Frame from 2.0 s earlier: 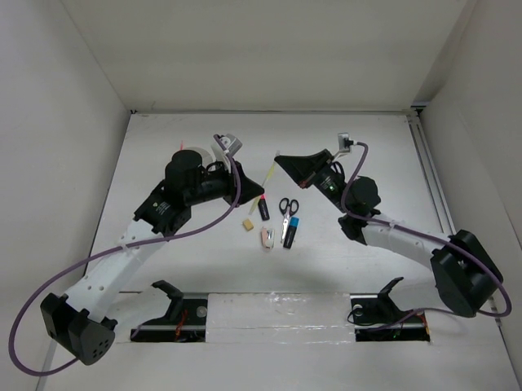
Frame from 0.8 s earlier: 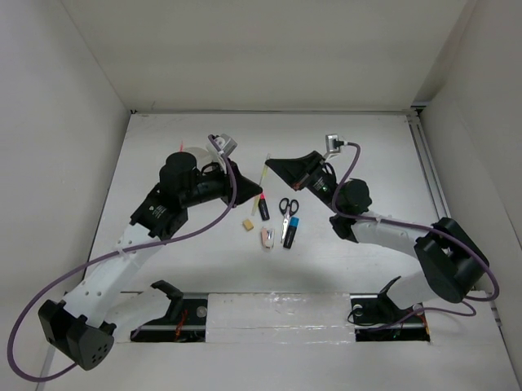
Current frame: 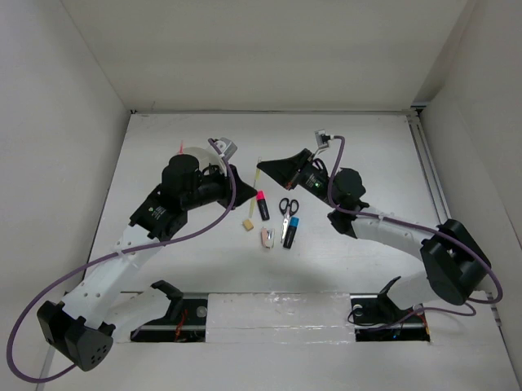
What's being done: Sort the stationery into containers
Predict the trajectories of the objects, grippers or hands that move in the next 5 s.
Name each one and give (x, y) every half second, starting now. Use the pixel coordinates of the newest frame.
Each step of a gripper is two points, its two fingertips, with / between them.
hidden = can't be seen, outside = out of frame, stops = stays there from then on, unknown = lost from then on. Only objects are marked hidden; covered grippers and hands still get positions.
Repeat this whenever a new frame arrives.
thin yellow pen: (254, 187) (254, 189) (254, 186) (247, 171) (233, 156) hidden hidden hidden hidden hidden (183, 155)
robot's left gripper: (255, 188)/(256, 189) (254, 190)/(255, 190) (254, 185)/(255, 186) (249, 175)/(251, 176) (220, 148)/(222, 148) (154, 112)/(155, 112) (160, 128)/(161, 128) (173, 144)/(174, 144) (176, 153)/(177, 153) (164, 150)/(182, 151) (130, 123)/(163, 117)
robot's right gripper: (258, 166)/(258, 166) (259, 168)/(259, 168) (254, 176)/(255, 175) (261, 185)/(262, 176) (303, 181)/(308, 165) (308, 205)/(314, 189) (309, 212)/(317, 194) (306, 211)/(315, 195) (304, 210)/(313, 195) (304, 210)/(313, 195) (298, 199)/(311, 188)

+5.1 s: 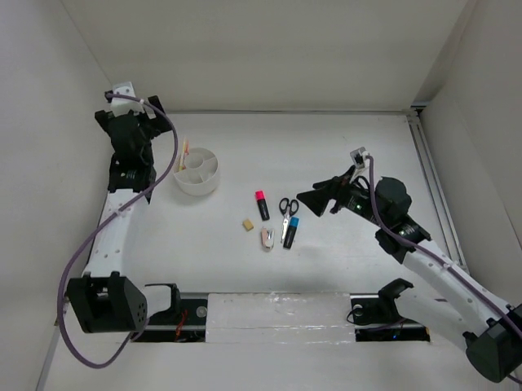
pink-capped black highlighter: (262, 205) (262, 205) (262, 205) (258, 198) (253, 191) (247, 181) (224, 182) (219, 179) (226, 138) (227, 127) (211, 139)
robot's left gripper: (122, 117)/(157, 108) (136, 112)/(170, 106) (143, 180)/(169, 161) (144, 177)/(170, 158) (146, 177)/(172, 159) (197, 172)/(217, 162) (204, 173)/(221, 164) (215, 167)/(216, 166) (197, 136)/(199, 135) (216, 117)/(218, 115) (195, 126)/(198, 124)
robot's right gripper: (297, 194)/(312, 185) (279, 189)/(305, 184) (261, 201)/(282, 195) (260, 206)/(275, 202) (263, 209)/(270, 207) (249, 190)/(256, 187) (222, 186)/(228, 183) (216, 189)/(222, 185) (234, 176)/(258, 167) (253, 183)/(277, 174) (269, 180)/(293, 172)

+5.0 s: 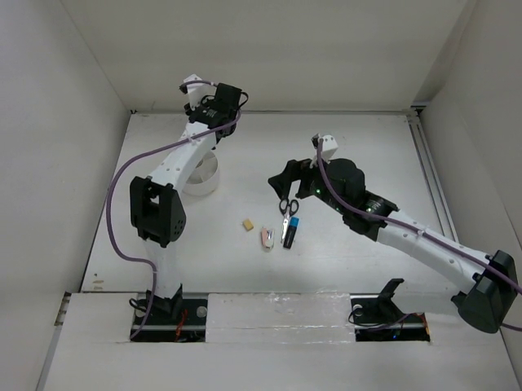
pink-capped black highlighter: (211, 138) (206, 146) (202, 151) (203, 155) (203, 156) (203, 156) (203, 156) (203, 156) (203, 156) hidden hidden
blue-capped black highlighter: (290, 233) (290, 233) (290, 233) (290, 233) (290, 233) (290, 233) (290, 233) hidden hidden (287, 152) (281, 146)
robot's left gripper: (196, 125)/(199, 123) (189, 129)/(192, 128) (188, 137)/(190, 136) (187, 142)/(199, 134) (185, 116)/(212, 99) (188, 110)/(218, 94) (194, 112)/(225, 98) (195, 112)/(226, 98) (219, 114)/(250, 105) (261, 119)/(287, 114) (273, 128)/(296, 123)
robot's right gripper: (269, 179)/(293, 172) (268, 184)/(291, 176) (267, 185)/(290, 177) (268, 187)/(290, 179) (289, 204)/(315, 204) (289, 227)/(311, 230) (286, 232)/(304, 234) (292, 234)/(300, 235) (298, 219)/(306, 220) (291, 163)/(298, 162) (277, 149)/(285, 147)

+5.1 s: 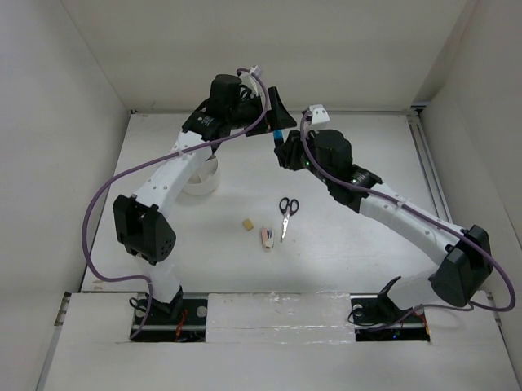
blue-capped black highlighter: (280, 145) (285, 135) (278, 130) (236, 127) (208, 136) (208, 150) stops
robot's left gripper: (273, 128)/(296, 123) (280, 127)/(292, 124) (285, 124)/(287, 123) (223, 110)/(226, 108) (193, 125)/(196, 123) (194, 140)/(196, 138) (191, 148)/(202, 139) (178, 124)/(204, 102) (168, 156)/(196, 136) (161, 167)/(189, 146) (156, 169)/(185, 149)
robot's right gripper: (277, 148)/(284, 146) (281, 139)/(289, 138) (271, 138)/(294, 135) (295, 159)/(322, 156) (301, 166)/(327, 163) (298, 171)/(323, 167) (295, 173)/(321, 169) (266, 199)/(289, 188) (247, 218)/(262, 208) (247, 226)/(259, 219) (248, 226)/(251, 224)

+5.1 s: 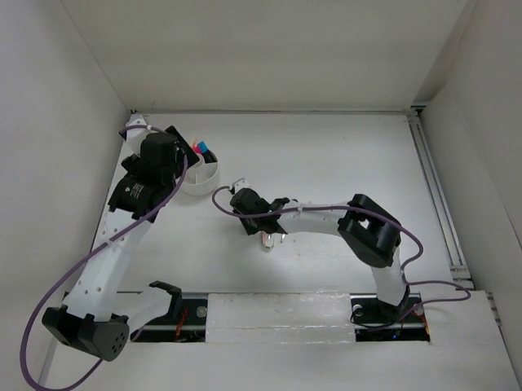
small tan eraser: hidden hidden (246, 183) (246, 182) hidden (222, 165) hidden hidden (188, 176) stops
robot's left gripper: (158, 170)/(187, 151) (213, 182)/(237, 170) (237, 176)/(251, 169) (247, 176)/(254, 173) (249, 173)/(251, 172) (219, 160)/(221, 158) (170, 167)/(172, 165) (176, 169)/(178, 167) (178, 167)/(183, 161) (171, 166)/(193, 144) (169, 161)/(196, 143)
robot's right gripper: (247, 226)/(251, 223) (246, 195)/(250, 192) (245, 188)/(249, 186) (245, 182)/(250, 180) (247, 179)/(251, 177) (244, 186)/(269, 175) (253, 189)/(277, 177) (253, 190)/(278, 178) (253, 190)/(278, 178) (256, 201)/(281, 190) (261, 232)/(287, 226)

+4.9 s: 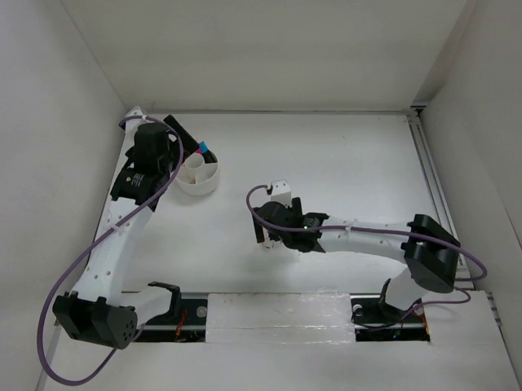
pink mini stapler: (268, 238) (268, 238) hidden hidden (257, 186) (240, 181) (235, 180) (226, 170) (214, 163) (199, 162) (201, 167)
robot's left gripper: (166, 159)/(192, 139) (171, 167)/(199, 152) (172, 167)/(201, 153) (205, 168)/(229, 158) (231, 171)/(247, 165) (235, 175)/(248, 169) (239, 173)/(242, 172) (223, 156)/(227, 154) (212, 141)/(218, 142) (210, 143)/(215, 144) (208, 154)/(213, 155)
robot's right gripper: (261, 227)/(288, 220) (261, 238)/(282, 233) (264, 242)/(274, 240) (260, 221)/(269, 217) (253, 193)/(261, 187) (235, 187)/(243, 181) (229, 187)/(237, 180) (236, 190)/(259, 174) (253, 202)/(275, 184) (257, 203)/(278, 184) (264, 203)/(285, 184)

